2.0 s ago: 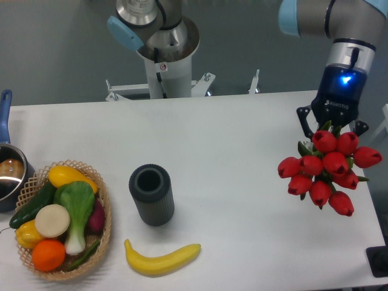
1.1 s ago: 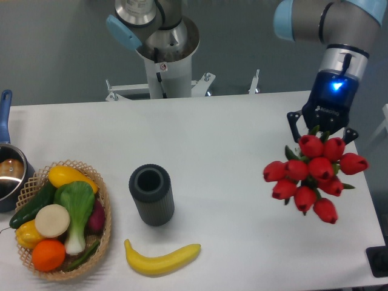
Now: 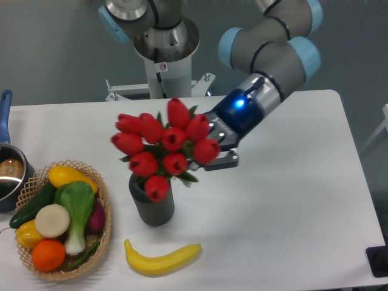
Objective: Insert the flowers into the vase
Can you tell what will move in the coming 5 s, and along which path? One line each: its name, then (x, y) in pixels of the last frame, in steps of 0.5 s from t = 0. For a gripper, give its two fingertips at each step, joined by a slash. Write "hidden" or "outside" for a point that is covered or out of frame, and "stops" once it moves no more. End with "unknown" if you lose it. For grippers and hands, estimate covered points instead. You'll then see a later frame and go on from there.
red tulip bouquet: (164, 150) (130, 141) (129, 134) (131, 135) (135, 143) (139, 152) (144, 160) (145, 163) (147, 163) (149, 164) (152, 164)
gripper: (180, 175)/(172, 168) (143, 168)/(137, 160) (139, 163)/(133, 156) (139, 164)/(134, 157) (140, 167)/(135, 159) (146, 178)/(140, 170) (152, 185)/(146, 177) (150, 182)/(144, 174) (147, 178)/(141, 171) (152, 183)/(147, 176) (156, 186)/(149, 176)

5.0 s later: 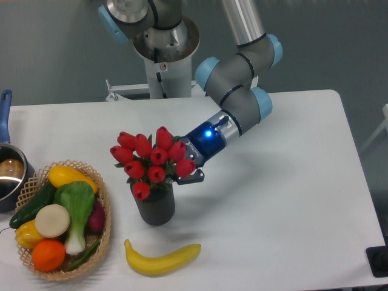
red tulip bouquet: (152, 164) (161, 164) (166, 164) (167, 164) (168, 164) (169, 156) (169, 149) (170, 159) (150, 170) stops
dark gray ribbed vase: (153, 195) (152, 195) (152, 195) (152, 195) (152, 195) (152, 195) (152, 195) (153, 195) (163, 192) stops
gripper: (156, 186)/(149, 176) (159, 187)/(148, 173) (158, 186)/(148, 173) (159, 187)/(149, 175) (160, 188)/(150, 175) (164, 189)/(149, 171) (166, 189)/(149, 169) (170, 188)/(152, 167) (169, 193)/(150, 170) (185, 183)/(160, 158) (257, 145)/(226, 131)

